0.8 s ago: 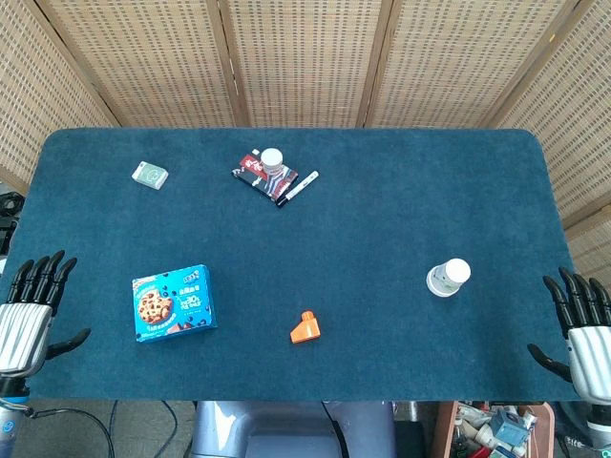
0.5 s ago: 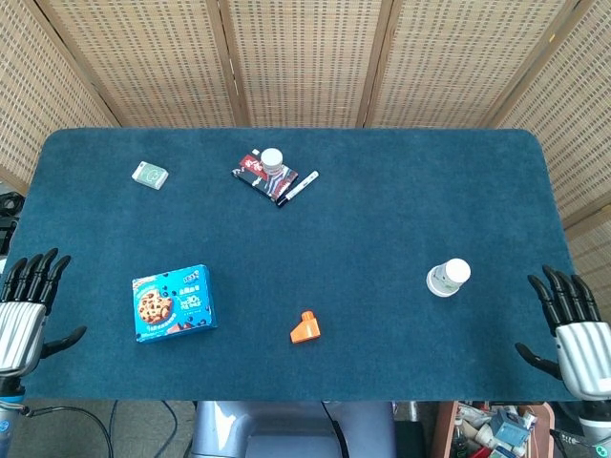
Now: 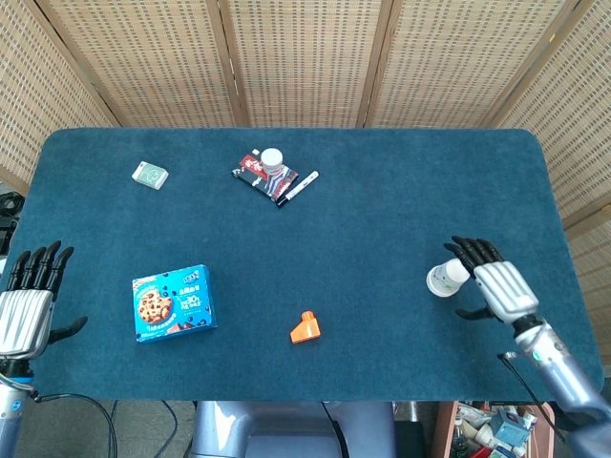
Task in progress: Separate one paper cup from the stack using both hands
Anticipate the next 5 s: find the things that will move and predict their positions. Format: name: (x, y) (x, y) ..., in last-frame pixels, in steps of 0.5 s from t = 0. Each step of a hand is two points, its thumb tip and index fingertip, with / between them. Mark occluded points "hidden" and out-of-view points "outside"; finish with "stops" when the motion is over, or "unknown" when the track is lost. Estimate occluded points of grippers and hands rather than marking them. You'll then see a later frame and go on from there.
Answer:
stack of white paper cups: (448, 278) (448, 278) (448, 278) (436, 274) (394, 257) (356, 243) (343, 238) stops
single white paper cup: (446, 279) (446, 279) (446, 279) (433, 275) (390, 258) (353, 244) (339, 239) stops
left robot hand: (87, 319)/(73, 248) (88, 316)/(75, 246) (88, 314)/(76, 245) (102, 303)/(93, 235) (175, 272)/(180, 226) (252, 249)/(263, 225) (288, 245)/(297, 225) (310, 243)/(318, 226) (321, 241)/(326, 229) stops
right robot hand: (456, 311)/(445, 245) (450, 296)/(439, 248) (448, 290)/(439, 255) (435, 284)/(433, 255) (396, 263)/(399, 236) (361, 246)/(365, 222) (348, 239)/(353, 217) stops

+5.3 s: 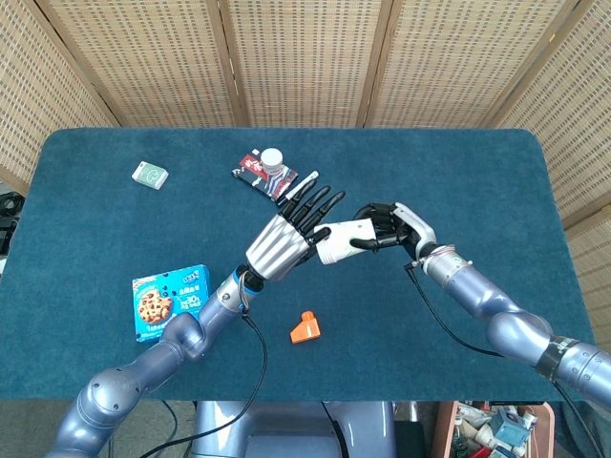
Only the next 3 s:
stack of white paper cups: (346, 239) (358, 233) (387, 226) (413, 236) (428, 256) (419, 266) (419, 266)
single white paper cup: (342, 240) (329, 241) (291, 238) (241, 238) (194, 248) (193, 242) (193, 242)
left robot hand: (325, 239)/(329, 232) (313, 239)/(317, 229) (277, 235)/(282, 223) (231, 232)/(237, 219) (192, 235)/(203, 214) (169, 236)/(185, 188) (110, 270)/(98, 200)
right robot hand: (350, 241)/(354, 219) (362, 235)/(366, 213) (388, 229)/(393, 207) (412, 243)/(417, 219) (431, 266)/(430, 231) (452, 280)/(449, 214) (488, 304)/(495, 236)

